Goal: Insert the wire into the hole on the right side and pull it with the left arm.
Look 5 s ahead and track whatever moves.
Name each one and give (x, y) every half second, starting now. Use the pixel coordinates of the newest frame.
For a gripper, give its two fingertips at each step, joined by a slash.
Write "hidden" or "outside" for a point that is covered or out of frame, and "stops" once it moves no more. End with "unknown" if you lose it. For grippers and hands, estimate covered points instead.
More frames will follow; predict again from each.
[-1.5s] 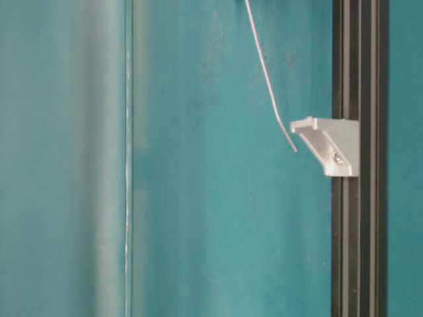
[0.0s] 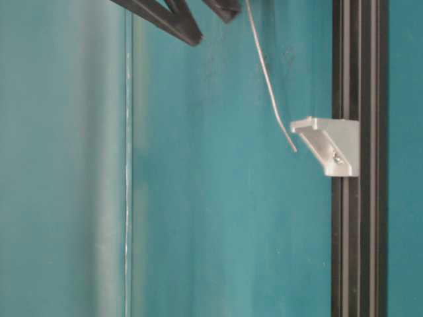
thin white wire: (267, 78) (267, 78) (267, 78) (260, 77) (258, 78) (220, 74) (172, 67) (163, 59) (187, 43) (238, 41) (297, 47)
right gripper: (197, 42)/(231, 19) (217, 66)/(250, 49) (237, 89)/(268, 79) (257, 91)/(264, 88) (256, 93)/(262, 89) (216, 82)/(223, 78) (166, 66)/(174, 62) (155, 43)/(164, 38) (167, 9)/(176, 5) outside outside
left gripper: outside outside outside outside outside outside outside (108, 310)/(135, 316) (151, 279)/(182, 307) (198, 255)/(241, 292) (247, 238)/(303, 282)

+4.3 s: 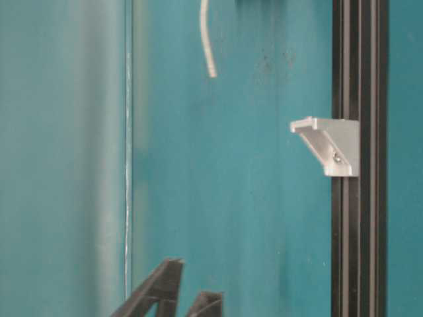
thin white wire: (205, 39) (291, 46) (307, 50) (312, 52) (311, 54) (320, 58) (325, 64) (324, 77) (321, 93) (320, 104) (320, 105)
right gripper: outside outside (309, 6)/(319, 4) (309, 8)/(319, 6) (308, 11)/(318, 9) (317, 18)/(329, 14) (321, 28)/(334, 25) (319, 57)/(331, 54) (315, 90)/(327, 87) (312, 115)/(324, 112) (313, 116)/(325, 114)
left gripper: (174, 261)/(212, 293) (236, 245)/(289, 290) (264, 226)/(326, 269) (276, 218)/(341, 260) (276, 217)/(341, 260) (275, 215)/(340, 257) (277, 212)/(343, 253) (281, 209)/(347, 249) (284, 206)/(350, 244) (291, 198)/(356, 233) (305, 183)/(367, 209)

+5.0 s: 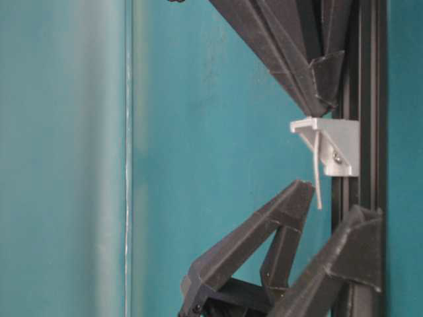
thin white wire: (320, 105) (320, 105) (320, 104) (321, 104) (325, 105) (325, 117) (321, 141) (318, 147) (315, 151) stops
right gripper: (313, 116)/(325, 114) (313, 116)/(325, 114) (311, 117)/(323, 114) (309, 118)/(323, 115) (303, 115)/(368, 110) (299, 114)/(396, 107) (300, 114)/(396, 107) (301, 113)/(397, 107) (302, 113)/(397, 106) (302, 112)/(396, 105) (282, 97)/(373, 87)
left gripper: (305, 183)/(367, 209) (304, 178)/(353, 199) (308, 177)/(335, 188) (315, 178)/(327, 182) (319, 181)/(332, 184) (316, 206)/(329, 209) (305, 252)/(317, 257) outside outside outside outside

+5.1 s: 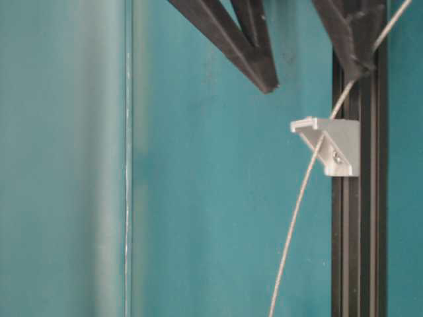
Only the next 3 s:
right gripper: (271, 90)/(360, 77) (209, 86)/(281, 78) (173, 75)/(230, 72) (169, 77)/(221, 77) (169, 77)/(221, 77) (164, 78)/(216, 79) (159, 79)/(211, 80)
left gripper: outside outside (158, 313)/(208, 316) (157, 312)/(207, 316) (155, 310)/(206, 316) (149, 311)/(199, 316) (140, 311)/(190, 316)

